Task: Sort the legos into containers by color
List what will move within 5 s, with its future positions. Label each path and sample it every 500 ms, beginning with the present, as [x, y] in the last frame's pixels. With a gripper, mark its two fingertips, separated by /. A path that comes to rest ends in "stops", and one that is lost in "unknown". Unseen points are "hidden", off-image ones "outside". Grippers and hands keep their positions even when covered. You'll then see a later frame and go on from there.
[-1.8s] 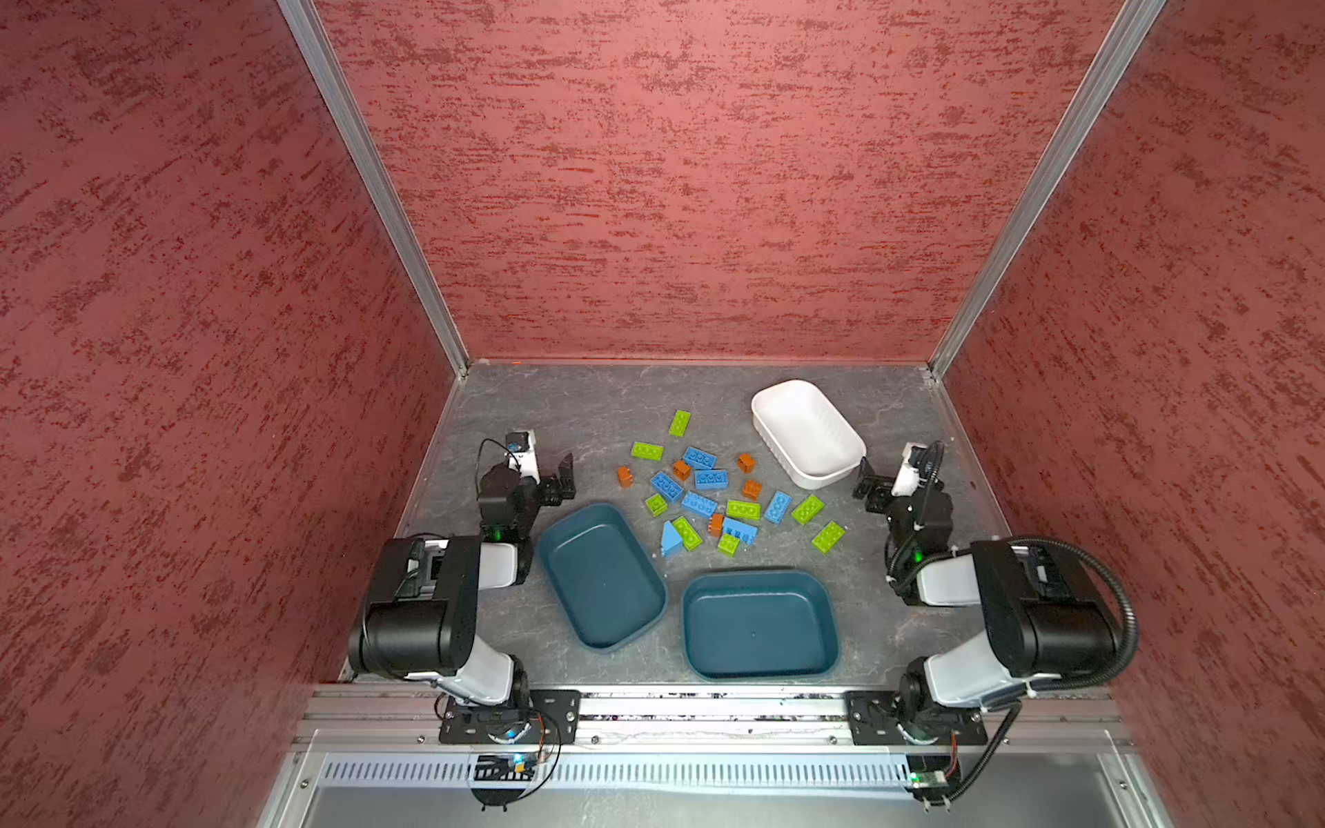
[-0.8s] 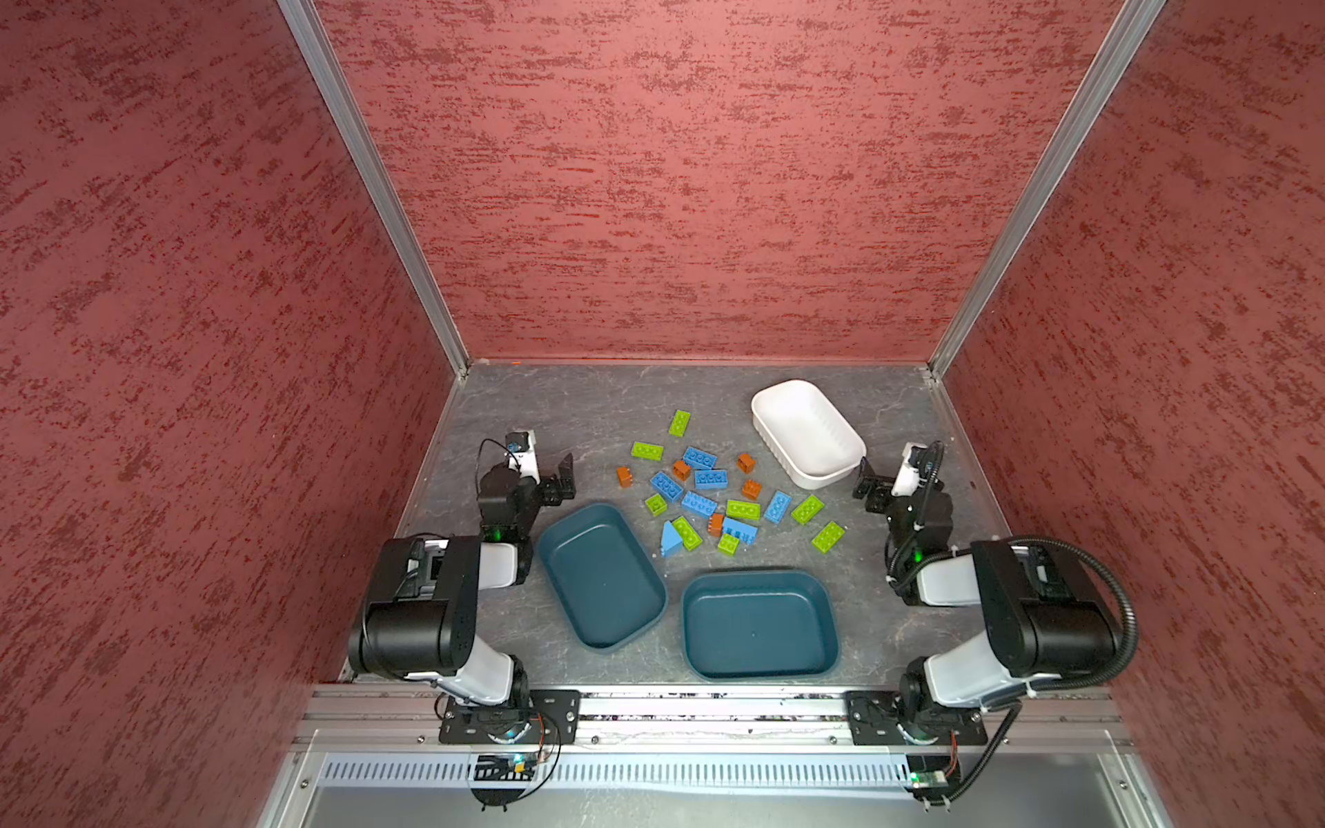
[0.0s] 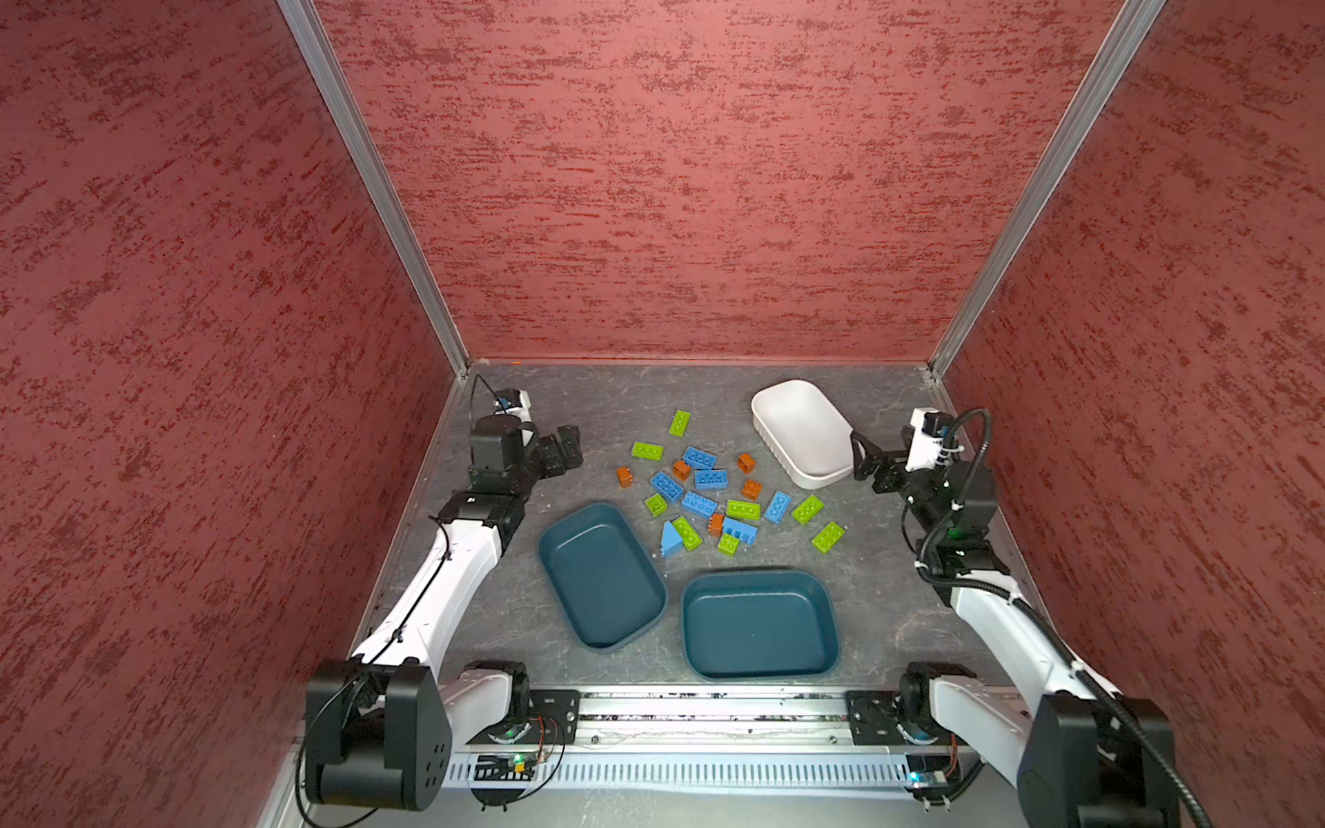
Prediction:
small orange brick: [623, 476] [623, 476] [623, 476] hidden hidden hidden hidden [580, 561] stops
robot's left gripper: [528, 441]/[576, 430] [582, 490]/[619, 481] [610, 473]/[640, 467] [615, 476]/[634, 472] [620, 474]/[630, 472] [603, 478]/[615, 477] [573, 547]/[585, 545] [559, 549]/[577, 545] [566, 517]/[600, 509] [606, 460]/[644, 450] [622, 449]/[652, 426]
robot's right gripper: [854, 433]/[902, 430] [796, 475]/[831, 465] [765, 492]/[799, 478] stops

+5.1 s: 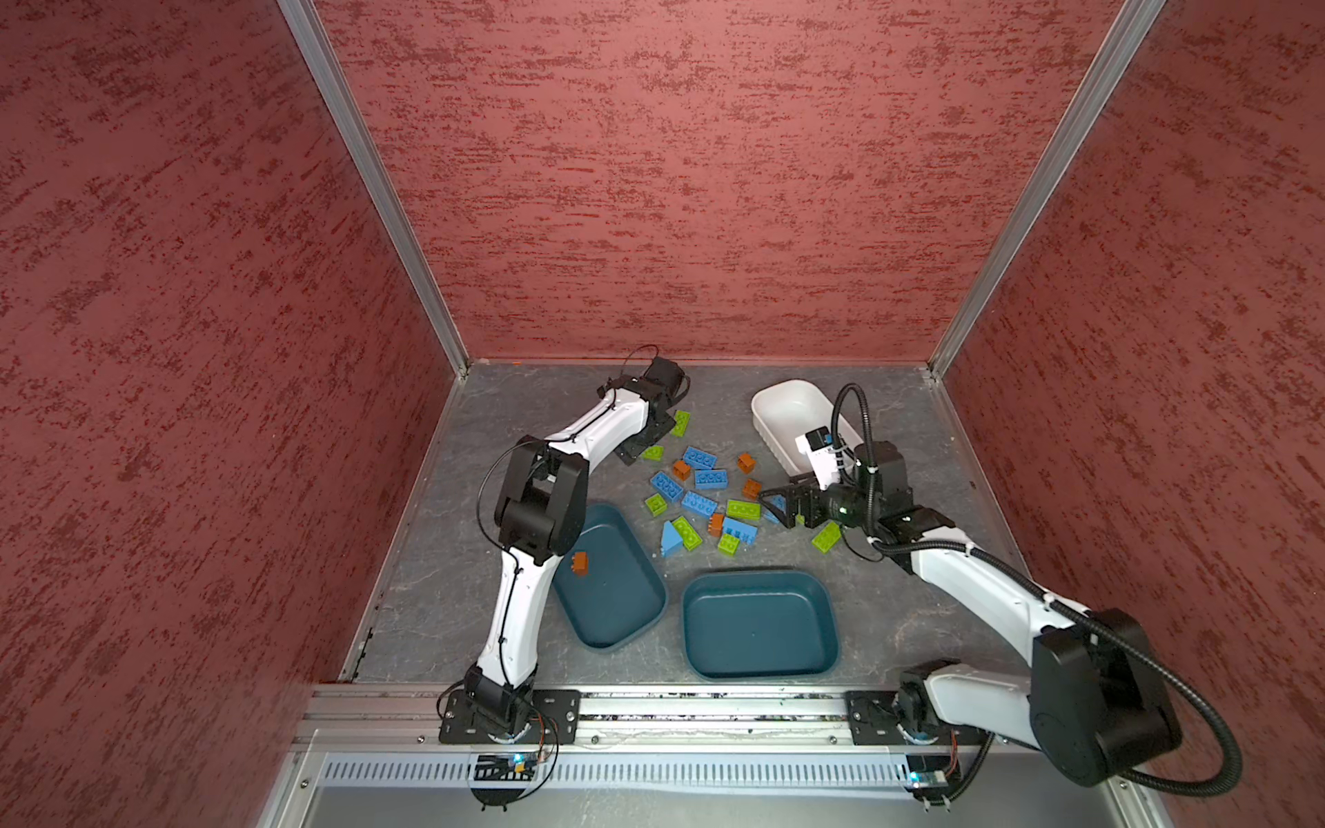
long green brick: [646, 449] [646, 449] [646, 449] [648, 454] [648, 457] [646, 457] hidden hidden [720, 623] stops
robot's left gripper: [623, 453]/[652, 429] [628, 460]/[651, 438] [629, 459]/[650, 441] [629, 464]/[648, 449] [635, 462]/[645, 455] [630, 449]/[643, 444] [662, 486]/[678, 485] [719, 581]/[736, 584] [711, 611]/[735, 615] [687, 560]/[726, 565] [643, 493]/[680, 503]

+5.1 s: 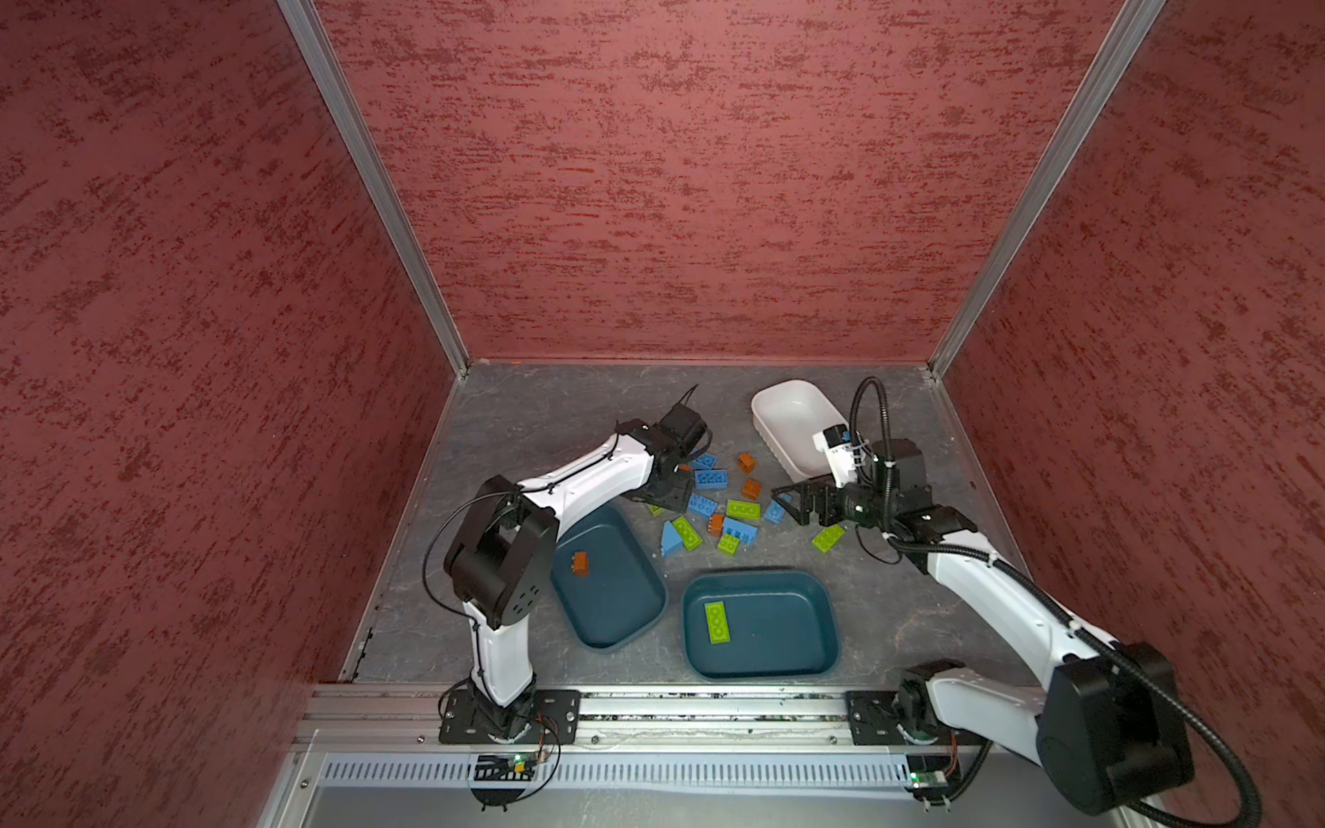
small green brick: [656, 503] [656, 503] [656, 503] hidden hidden hidden hidden [708, 658] stops
robot's left gripper: [641, 492]/[677, 502] [642, 490]/[667, 504] [649, 497]/[667, 508] [650, 498]/[662, 506] [649, 494]/[663, 501] [711, 571]/[727, 579] [705, 623]/[726, 636] [685, 550]/[717, 561] [657, 481]/[689, 478] [652, 485]/[677, 477] [654, 490]/[669, 485]

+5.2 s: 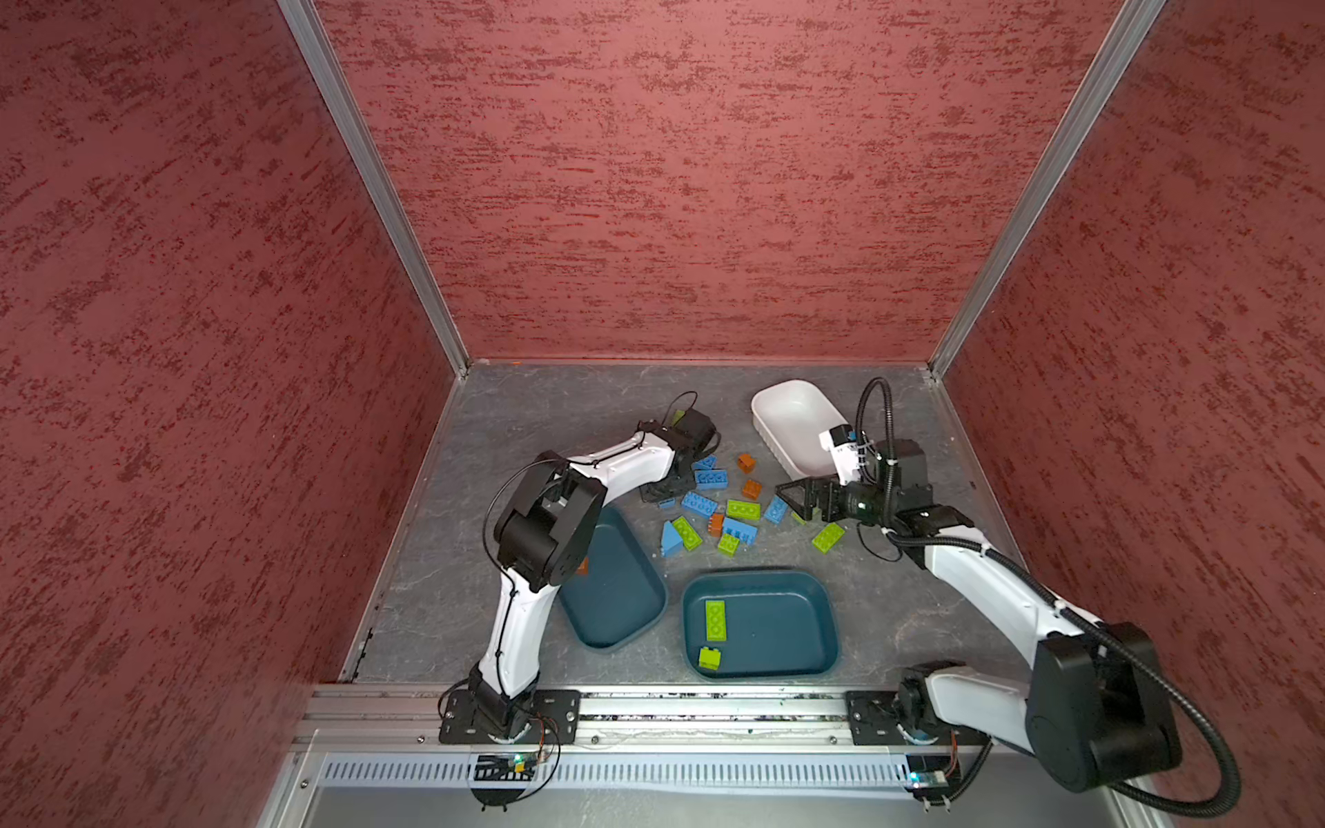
long blue brick: [667, 491] hidden hidden hidden [777, 422] stops
robot's left gripper: [655, 491]/[668, 487] [694, 448]/[709, 447] [752, 412]/[765, 413] [775, 391]/[787, 392] [761, 398]/[790, 405] [700, 431]/[735, 437] [666, 474]/[701, 474] [667, 476]/[693, 473] [667, 470]/[690, 467] [659, 478]/[679, 476] [659, 471]/[675, 469]
robot's right gripper: [777, 489]/[808, 484] [787, 480]/[820, 477] [805, 455]/[842, 456] [808, 456]/[845, 456] [808, 459]/[845, 460] [801, 465]/[835, 464] [796, 468]/[826, 467] stops

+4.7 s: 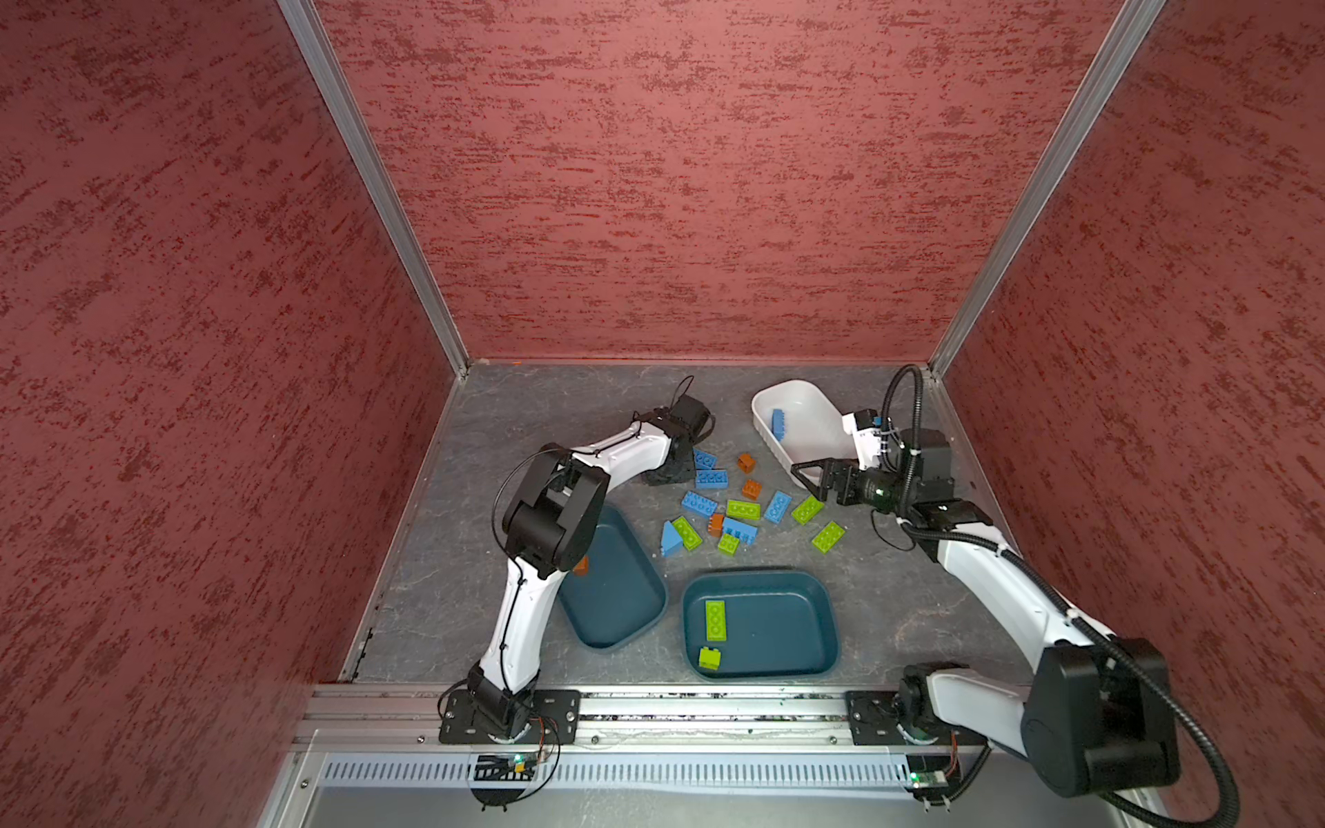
robot's left gripper: [658, 475]/[675, 474] [661, 466]/[674, 464] [665, 466]/[675, 466] [624, 521]/[637, 521] [583, 554]/[595, 551] [569, 545]/[582, 543] [550, 557]/[574, 551] [589, 497]/[627, 492] [657, 431]/[692, 432] [661, 426]/[691, 428] [671, 418]/[692, 421]
robot's right gripper: [793, 468]/[822, 467] [793, 469]/[822, 469] [790, 468]/[817, 468] [772, 467]/[792, 464] [762, 476]/[783, 473] [759, 479]/[781, 476] [759, 480]/[781, 477] [760, 476]/[784, 473] [766, 470]/[793, 467] [772, 470]/[800, 467] [775, 471]/[804, 468]

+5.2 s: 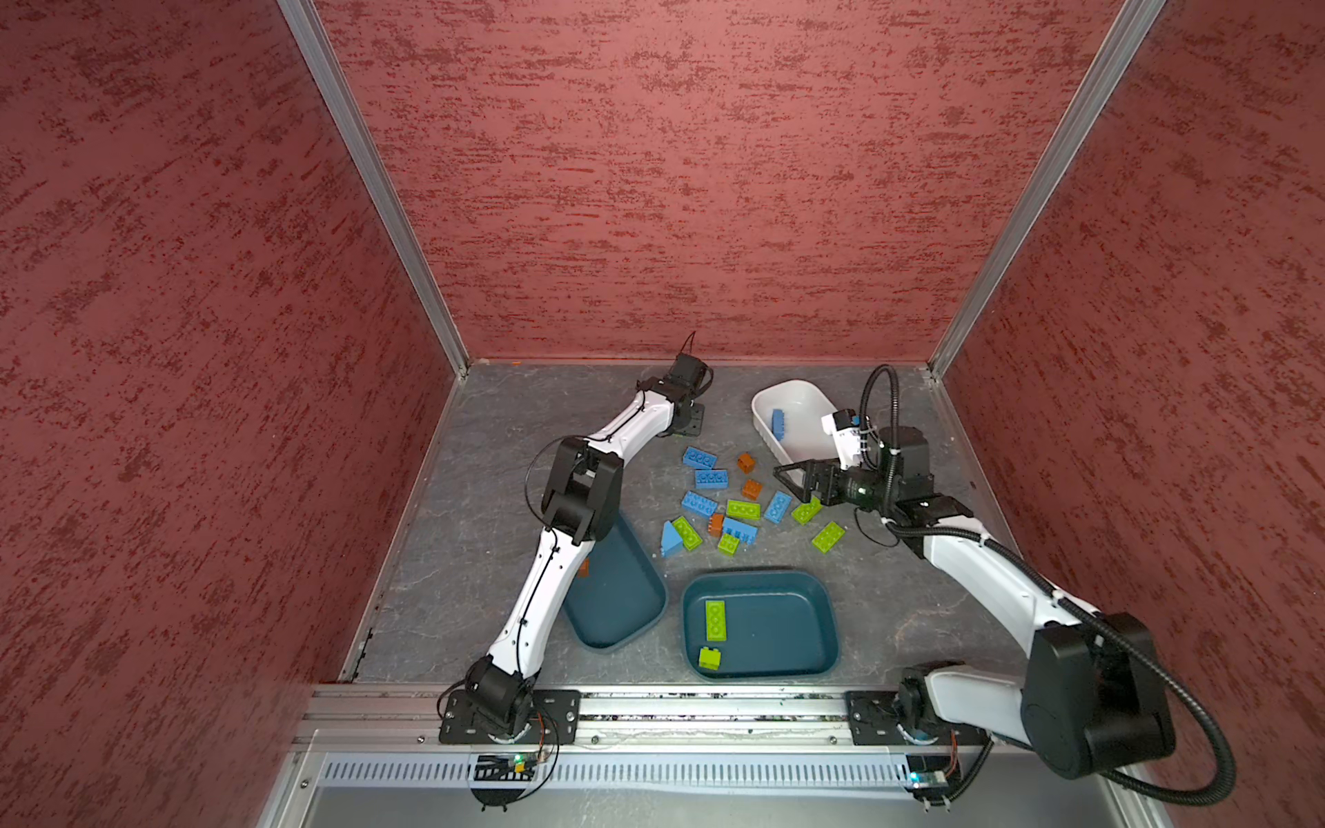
robot's left gripper: [673, 422]/[692, 425] [673, 428]/[686, 431] [688, 445]/[703, 450] [713, 573]/[730, 581] [729, 622]/[748, 626] [713, 566]/[750, 569] [670, 542]/[706, 533] [659, 545]/[689, 530] [659, 554]/[683, 541] stops

